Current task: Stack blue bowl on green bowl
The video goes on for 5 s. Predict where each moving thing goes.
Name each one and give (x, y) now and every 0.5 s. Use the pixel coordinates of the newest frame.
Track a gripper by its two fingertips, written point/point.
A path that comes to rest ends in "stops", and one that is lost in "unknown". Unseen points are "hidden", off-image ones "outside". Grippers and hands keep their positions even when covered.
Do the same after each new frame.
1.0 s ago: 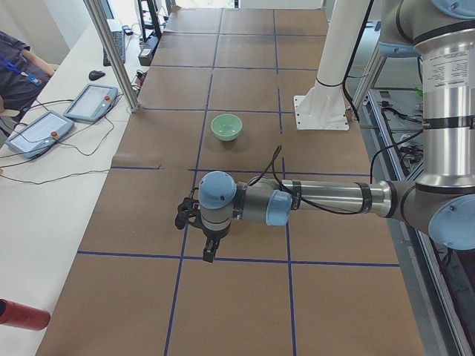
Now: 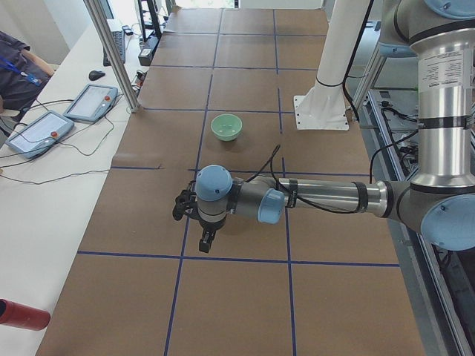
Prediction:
blue bowl: hidden hidden (216, 205) (216, 205) (216, 205) (211, 162) (214, 145) (219, 135) (225, 125) stops
black robot gripper: (203, 252)/(206, 245) (210, 238)/(212, 230) (216, 225)/(217, 217) (217, 221)/(217, 214) (219, 220)/(219, 215) (215, 176)/(215, 171) (220, 158)/(219, 153) (226, 147)/(225, 143) (233, 136)/(231, 132) stops

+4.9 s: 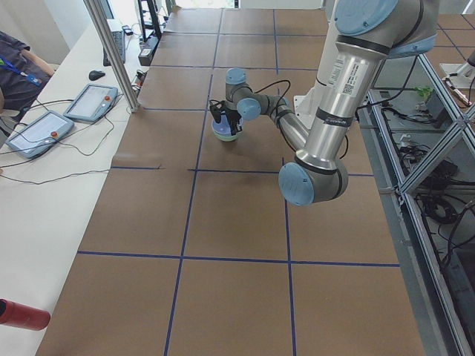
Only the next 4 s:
black robot gripper: (235, 135)/(233, 131) (229, 145)/(228, 140) (222, 154)/(222, 149) (216, 164)/(217, 159) (199, 230)/(202, 223) (208, 253)/(211, 246) (220, 271)/(222, 264) stops

